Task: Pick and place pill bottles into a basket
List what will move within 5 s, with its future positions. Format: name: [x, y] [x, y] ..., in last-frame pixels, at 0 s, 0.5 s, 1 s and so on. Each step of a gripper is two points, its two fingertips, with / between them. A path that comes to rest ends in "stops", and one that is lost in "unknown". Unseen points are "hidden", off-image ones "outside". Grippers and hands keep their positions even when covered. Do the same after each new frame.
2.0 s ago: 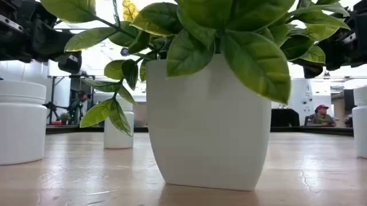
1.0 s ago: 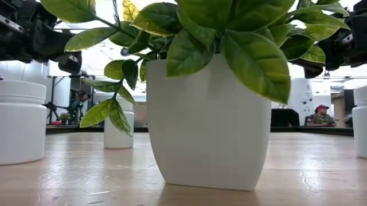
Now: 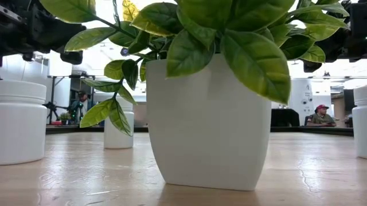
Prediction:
left gripper: [87, 27]/[89, 39] [95, 26]/[94, 35] [97, 26]/[98, 35] [86, 25]/[96, 41] [86, 25]/[96, 41] [86, 25]/[96, 41] [86, 25]/[96, 42] [84, 25]/[96, 42] [81, 25]/[95, 43] stops
right gripper: [290, 36]/[286, 49] [287, 29]/[284, 44] [281, 14]/[280, 30] outside outside outside outside outside outside outside outside

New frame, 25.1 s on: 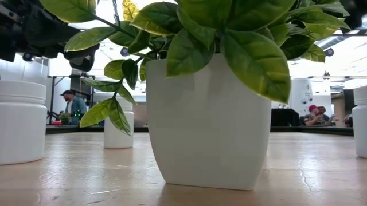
right gripper: outside [275, 37]/[272, 53] [274, 62]/[272, 73] [279, 53]/[275, 65] [292, 40]/[285, 52] [308, 39]/[297, 45] [326, 33]/[311, 36] [345, 30]/[333, 34] [355, 59]/[349, 59] [357, 78]/[352, 77] [354, 83]/[348, 82]

